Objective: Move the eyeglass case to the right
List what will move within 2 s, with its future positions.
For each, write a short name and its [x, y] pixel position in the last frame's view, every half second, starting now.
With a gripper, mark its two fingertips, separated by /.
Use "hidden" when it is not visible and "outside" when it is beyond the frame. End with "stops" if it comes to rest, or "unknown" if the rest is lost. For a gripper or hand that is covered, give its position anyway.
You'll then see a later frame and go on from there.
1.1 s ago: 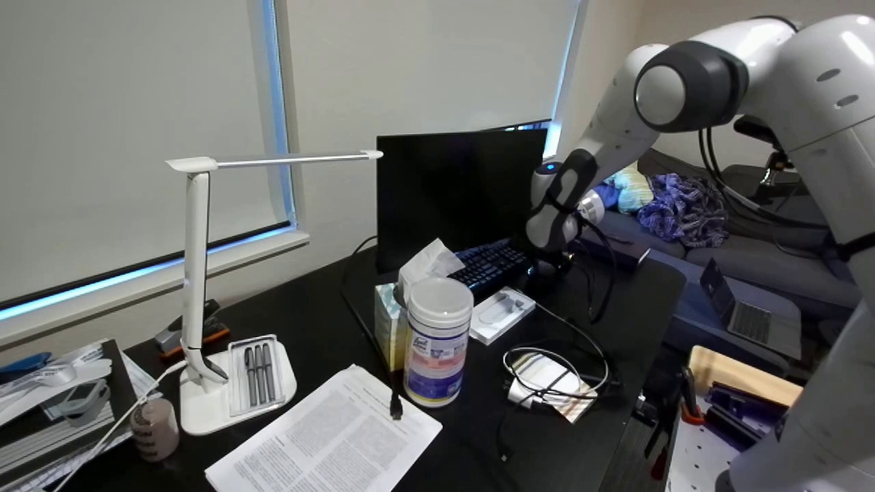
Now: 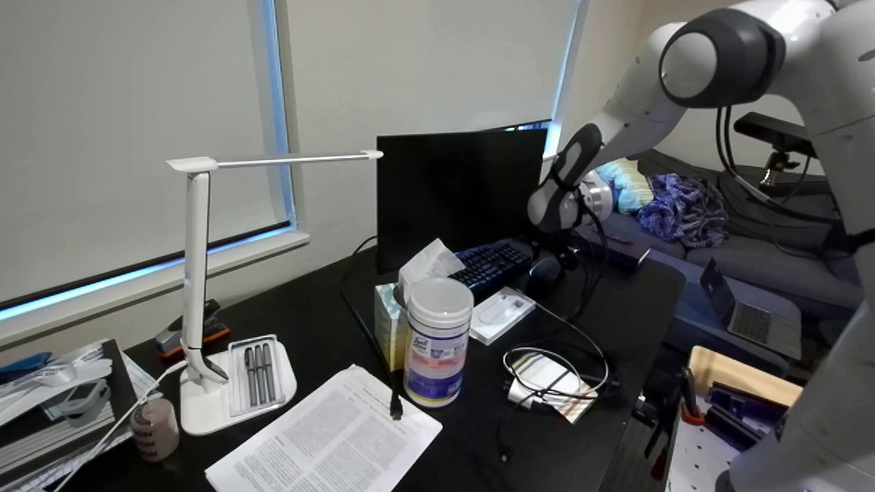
gripper: [562, 276]/[537, 260] [568, 260]/[539, 247] [590, 236]/[550, 231] [587, 238]/[545, 232] [592, 238]/[551, 241]

